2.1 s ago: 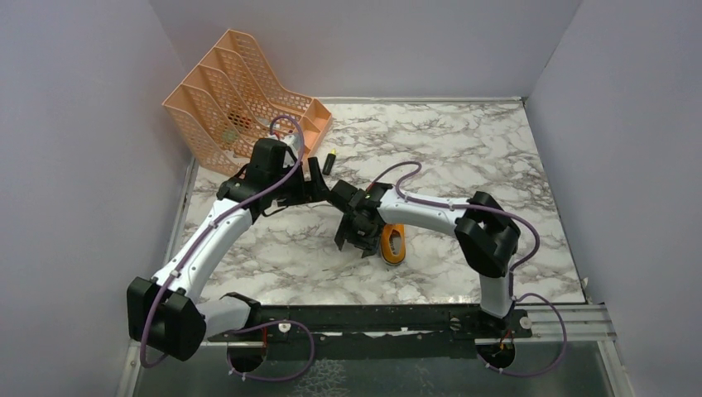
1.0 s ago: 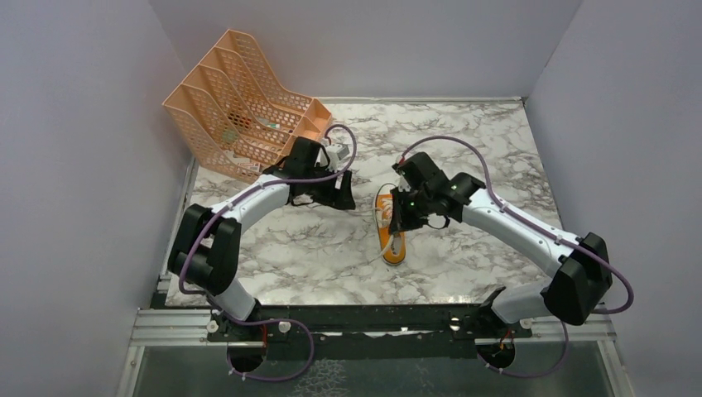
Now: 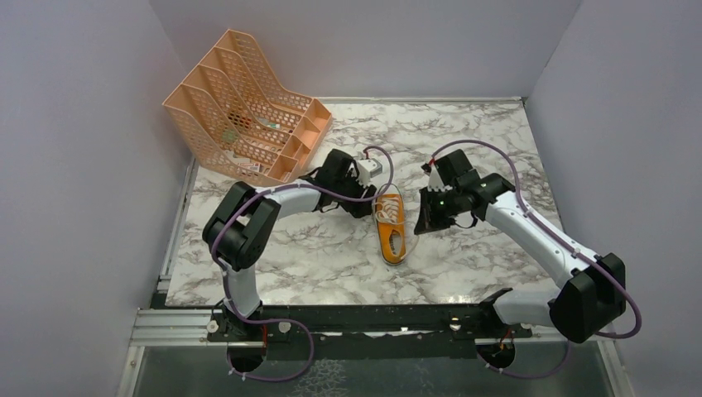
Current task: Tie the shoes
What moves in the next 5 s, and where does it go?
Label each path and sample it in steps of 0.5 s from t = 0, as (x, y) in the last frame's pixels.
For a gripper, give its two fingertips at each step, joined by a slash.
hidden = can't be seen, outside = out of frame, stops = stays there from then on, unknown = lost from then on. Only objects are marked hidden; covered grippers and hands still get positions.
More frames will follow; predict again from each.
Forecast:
robot's left gripper: (361, 201)/(371, 211) (344, 217)/(344, 217) (345, 205)/(356, 214) (364, 192)/(372, 211) (368, 209)/(372, 224) (360, 222)/(360, 222) (341, 237)/(341, 237) (330, 245)/(330, 245) (334, 245)/(335, 245) (347, 221)/(366, 232) (359, 236)/(361, 238)
robot's right gripper: (416, 232)/(416, 232) (439, 235)/(439, 235) (442, 232)/(442, 232) (436, 232)/(436, 232) (435, 232)/(435, 232) (442, 229)/(442, 229) (468, 227)/(468, 227) (485, 220)/(485, 220) (469, 217)/(469, 217) (457, 215)/(457, 215) (455, 211)/(455, 211)

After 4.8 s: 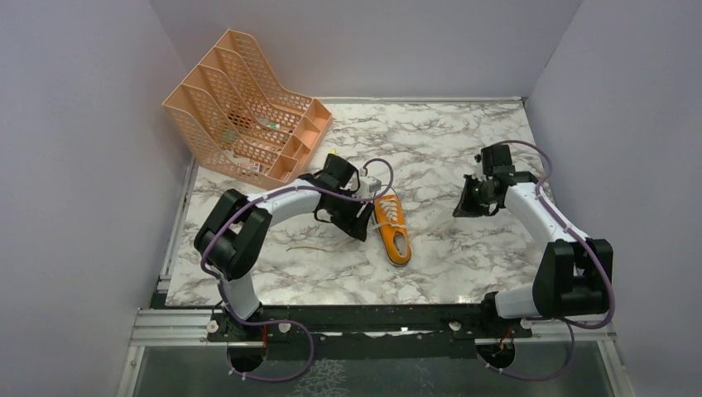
robot's left gripper: (354, 230)/(365, 239) (366, 228)/(366, 228) (376, 222)/(376, 222) (372, 228)/(372, 228) (376, 235)/(376, 235) (376, 235)/(376, 235) (375, 226)/(375, 226) (374, 214)/(374, 214) (371, 217)/(371, 217) (369, 218)/(369, 218) (384, 220)/(384, 220)
robot's right gripper: (455, 214)/(455, 214) (446, 196)/(446, 196) (389, 184)/(389, 184) (352, 206)/(352, 206) (350, 207)/(350, 207) (346, 228)/(349, 229) (375, 200)/(390, 204) (352, 270)/(368, 261) (333, 260)/(351, 255) (347, 255)/(347, 255) (387, 248)/(387, 248)

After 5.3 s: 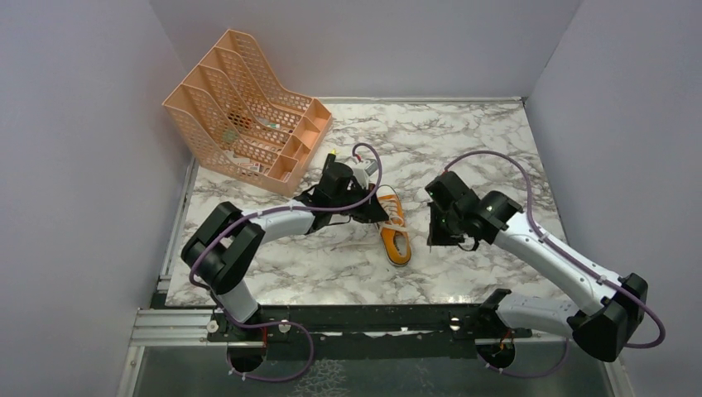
robot's left gripper: (388, 217)/(388, 217) (390, 215)/(390, 215) (390, 217)/(390, 217) (391, 215)/(391, 215) (392, 215)/(392, 215) (392, 215)/(392, 215) (390, 218)/(390, 218) (390, 218)/(390, 218) (383, 231)/(383, 231) (377, 244)/(378, 245) (360, 225)/(370, 234)
robot's right gripper: (430, 242)/(430, 242) (464, 249)/(464, 249) (449, 240)/(469, 246) (418, 203)/(427, 204) (415, 223)/(420, 225) (406, 229)/(409, 230) stops

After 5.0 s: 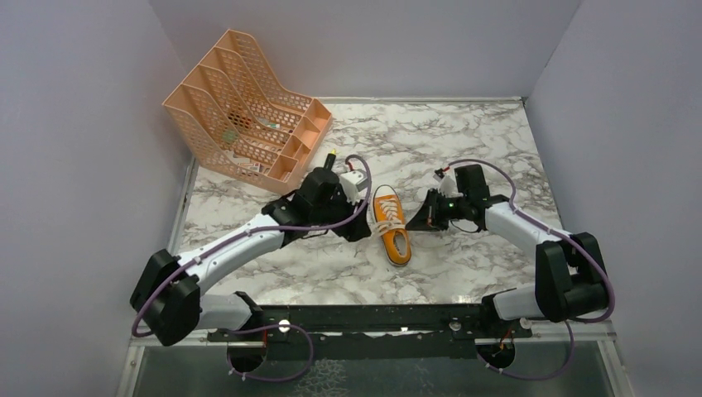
robot's left gripper: (360, 224)/(371, 233) (390, 215)/(394, 219) (395, 220)/(399, 225) (397, 218)/(397, 218) (396, 216)/(398, 219) (398, 220)/(402, 225) (398, 218)/(398, 218) (399, 215)/(399, 215) (395, 219)/(395, 219) (393, 221)/(393, 221) (393, 200)/(398, 204)

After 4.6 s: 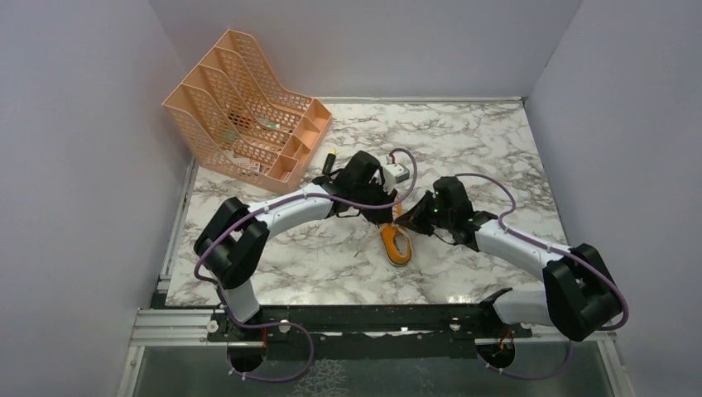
robot's left gripper: (390, 218)/(392, 219) (394, 203)/(398, 207) (393, 217)/(396, 221) (396, 220)/(397, 222) (397, 221)/(398, 223) (397, 221)/(397, 221) (394, 222)/(394, 222) (393, 222)/(393, 222) (391, 225)/(391, 225) stops
robot's right gripper: (397, 221)/(397, 221) (401, 232)/(401, 232) (403, 235)/(403, 235) (403, 235)/(403, 235) (401, 234)/(401, 234) (401, 235)/(401, 235) (398, 233)/(398, 233) (396, 222)/(396, 222) (395, 220)/(395, 220) (395, 220)/(396, 221) (396, 217)/(407, 224)

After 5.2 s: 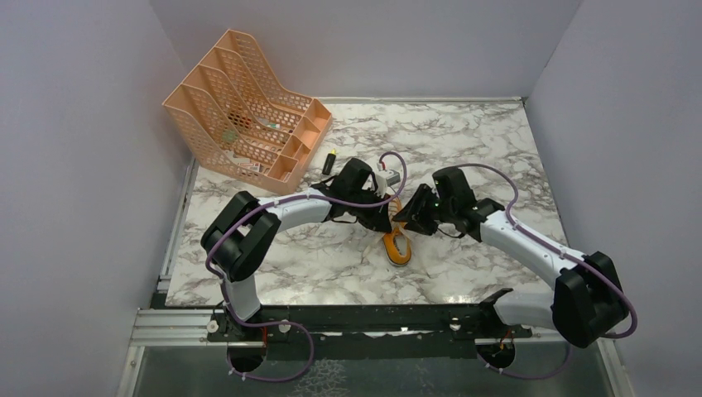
robot's left gripper: (392, 230)/(392, 230) (391, 229)/(391, 229) (393, 229)/(393, 229) (396, 227)/(396, 227) (392, 223)/(396, 226) (380, 210)/(386, 213) (387, 220)/(392, 224) (391, 221)/(393, 222) (393, 216)/(393, 216) stops
robot's right gripper: (394, 218)/(404, 226) (390, 219)/(399, 229) (388, 217)/(394, 226) (390, 218)/(391, 221) (392, 221)/(392, 221) (395, 221)/(395, 221) (395, 220)/(395, 220) (395, 220)/(395, 220) (396, 220)/(399, 222) (400, 210)/(411, 208) (388, 210)/(394, 205)

